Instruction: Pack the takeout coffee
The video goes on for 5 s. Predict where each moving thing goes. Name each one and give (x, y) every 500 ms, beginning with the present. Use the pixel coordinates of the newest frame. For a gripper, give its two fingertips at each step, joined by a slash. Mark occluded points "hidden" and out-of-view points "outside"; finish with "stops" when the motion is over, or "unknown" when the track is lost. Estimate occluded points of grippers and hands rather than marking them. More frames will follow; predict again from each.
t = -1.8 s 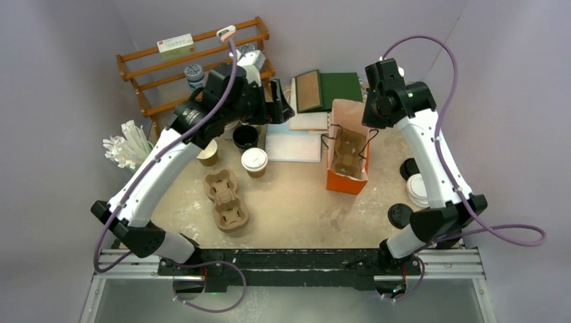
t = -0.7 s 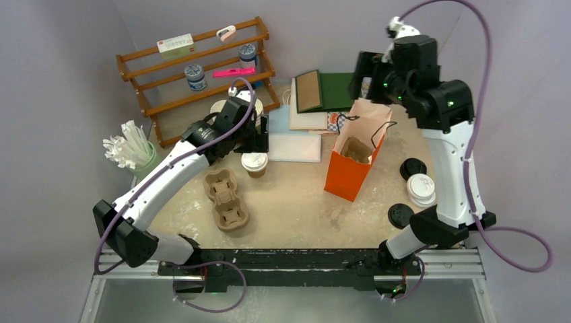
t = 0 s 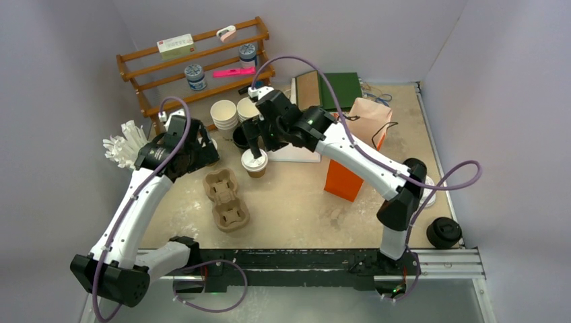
brown coffee cup with white lid: (255, 162) (255, 162) (255, 162) (255, 162) (255, 162) (255, 162) (261, 150) (281, 133) (334, 116) (364, 114) (377, 120)
left gripper: (218, 161)/(212, 145) (216, 162)/(210, 145) (215, 162)/(209, 145) (217, 161)/(210, 144) (218, 161)/(211, 143) (218, 161)/(212, 143) (221, 160)/(214, 142) (243, 156)/(238, 139) (293, 144)/(287, 130) (325, 134)/(320, 123) (343, 125)/(341, 118)
right gripper: (255, 158)/(271, 150) (246, 167)/(265, 156) (241, 171)/(262, 160) (241, 171)/(262, 160) (240, 171)/(261, 160) (241, 170)/(259, 159) (250, 159)/(267, 150) (278, 147)/(292, 139) (327, 134)/(343, 132) (355, 134)/(373, 135) (369, 141)/(387, 143)

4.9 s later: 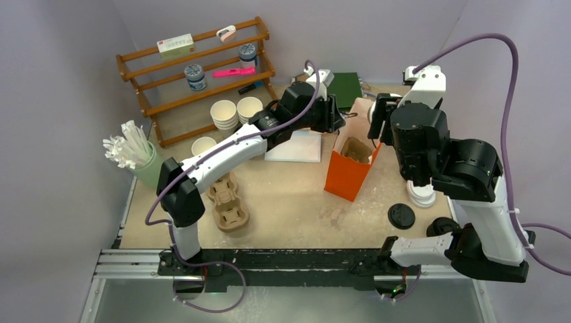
orange paper bag: (354, 150) (352, 151) (343, 160) (334, 167) (327, 170) (320, 170) stops
brown coffee cup with white lid: (380, 117) (359, 141) (351, 148) (344, 153) (339, 157) (336, 149) stops
brown pulp cup carrier: (355, 155) (354, 155) (343, 162) (333, 168) (328, 172) (322, 174) stops
left gripper: (344, 125)/(342, 117) (337, 128)/(336, 122) (333, 135)/(331, 130) (324, 140)/(320, 133) (308, 140)/(302, 128) (320, 127)/(312, 115) (328, 144)/(323, 136) (325, 140)/(321, 132) (316, 132)/(315, 122) (311, 138)/(313, 131) (308, 146)/(310, 141)
right gripper: (371, 138)/(389, 141) (353, 156)/(370, 158) (345, 156)/(363, 157) (338, 155)/(356, 155) (331, 153)/(351, 153) (328, 143)/(348, 144) (327, 137)/(347, 138) (327, 133)/(347, 135) (327, 135)/(348, 136) (328, 140)/(348, 139) (330, 144)/(348, 142)

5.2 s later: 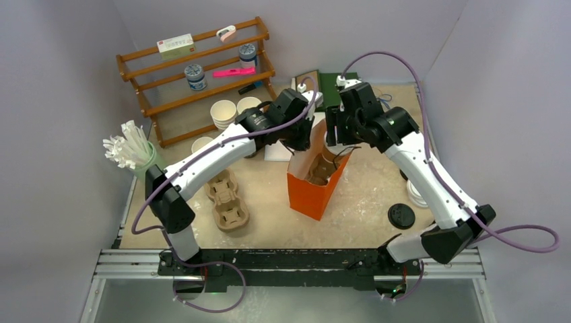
orange paper bag: (318, 170) (309, 174) (305, 178) (299, 178) (298, 185) (301, 189) (303, 191) (303, 190) (304, 191) (298, 187) (292, 184)
brown coffee cup with white lid: (335, 145) (319, 163) (310, 175) (310, 180) (312, 180) (314, 183) (315, 185) (315, 184) (313, 183) (307, 179) (300, 174)
brown pulp cup carrier: (320, 174) (306, 184) (299, 192) (293, 187) (294, 192) (296, 194) (297, 195) (298, 195) (298, 195) (295, 191) (292, 186)
left gripper: (306, 150)/(309, 145) (297, 157)/(301, 153) (296, 161)/(300, 156) (290, 158)/(294, 154) (288, 170)/(292, 167) (292, 180)/(297, 177) (296, 185)/(301, 180) (296, 185)/(301, 180) (296, 184)/(301, 179) (288, 176)/(292, 172) (280, 169)/(283, 165)
right gripper: (330, 146)/(348, 144) (321, 169)/(337, 163) (315, 187)/(330, 179) (312, 196)/(326, 187) (313, 199)/(325, 190) (313, 202)/(325, 193) (313, 203)/(326, 194) (313, 200)/(326, 192) (311, 199)/(324, 191) (304, 193)/(318, 185) (297, 186)/(311, 178)

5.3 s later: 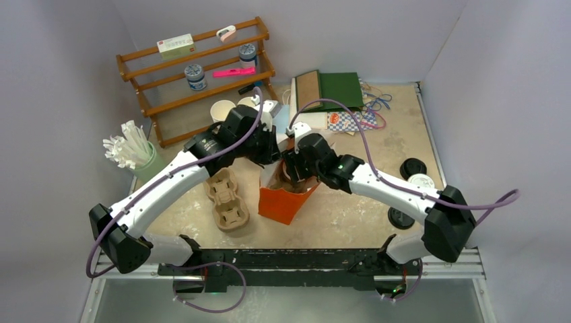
orange paper bag: (288, 181) (276, 178) (271, 176) (272, 176) (273, 176) (274, 176) stops
brown coffee cup with white lid: (295, 171) (284, 168) (280, 165) (281, 166) (283, 169) (283, 170) (285, 170) stops
brown pulp cup carrier: (290, 183) (278, 181) (273, 180) (274, 180) (276, 180) (276, 181) stops
left gripper: (274, 163)/(277, 160) (258, 157)/(262, 154) (252, 156)/(255, 153) (252, 156)/(255, 152) (253, 155)/(257, 152) stops
right gripper: (292, 181)/(307, 174) (278, 175)/(294, 167) (272, 172)/(289, 164) (272, 173)/(289, 165) (274, 175)/(291, 168) (275, 176)/(292, 169) (277, 178)/(294, 170) (277, 178)/(296, 170) (278, 178)/(298, 169) (278, 177)/(297, 169) (273, 168)/(292, 163)

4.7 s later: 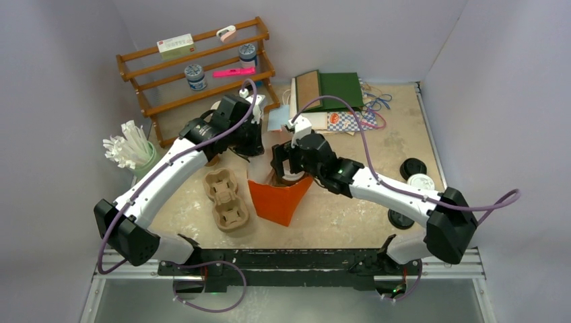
orange paper bag: (280, 179) (275, 176) (273, 177) (270, 173) (270, 170) (271, 170) (274, 169) (284, 165) (310, 160) (345, 144) (348, 138)
brown coffee cup with white lid: (292, 171) (286, 170) (284, 170) (279, 166) (278, 164) (278, 164) (280, 163) (291, 160) (316, 156) (352, 141) (350, 136)
brown pulp cup carrier: (283, 182) (278, 181) (277, 181) (272, 178) (271, 177) (272, 177) (274, 176) (285, 174) (310, 168) (343, 154) (346, 148)
left gripper: (259, 156)/(262, 153) (257, 156)/(261, 153) (256, 157)/(260, 153) (254, 156)/(258, 153) (253, 158)/(257, 154) (254, 158)/(257, 154) (255, 155)/(259, 152) (266, 151)/(270, 148) (292, 146)/(296, 141) (327, 126)/(331, 122) (339, 120)/(345, 111)
right gripper: (277, 176)/(296, 170) (270, 162)/(289, 157) (265, 145)/(261, 125) (269, 118)/(280, 92) (271, 109)/(266, 83) (281, 100)/(282, 81) (300, 134)/(318, 138) (313, 145)/(330, 148) (343, 134)/(351, 139) (373, 125)/(380, 130) (367, 104)/(382, 115)

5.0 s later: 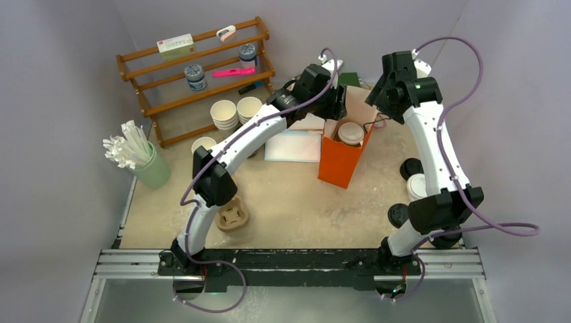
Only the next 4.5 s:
brown paper cup without lid: (206, 152) (206, 152) (206, 152) (206, 152) (206, 152) (206, 152) (209, 150) (225, 147) (263, 180) (297, 203)
left gripper: (340, 120)/(346, 111) (338, 102)/(345, 89) (286, 101)/(295, 86) (212, 127)/(224, 113) (187, 154)/(204, 133) (192, 162)/(206, 141) (198, 158)/(205, 145) (212, 157)/(218, 147) (248, 187)/(254, 182) (282, 206)/(288, 202)
right gripper: (367, 103)/(382, 114) (376, 91)/(392, 101) (363, 82)/(379, 93) (323, 83)/(338, 97) (351, 106)/(367, 116) (368, 123)/(383, 132) (371, 136)/(385, 146) (391, 145)/(407, 157) (398, 146)/(411, 165) (399, 143)/(413, 165)

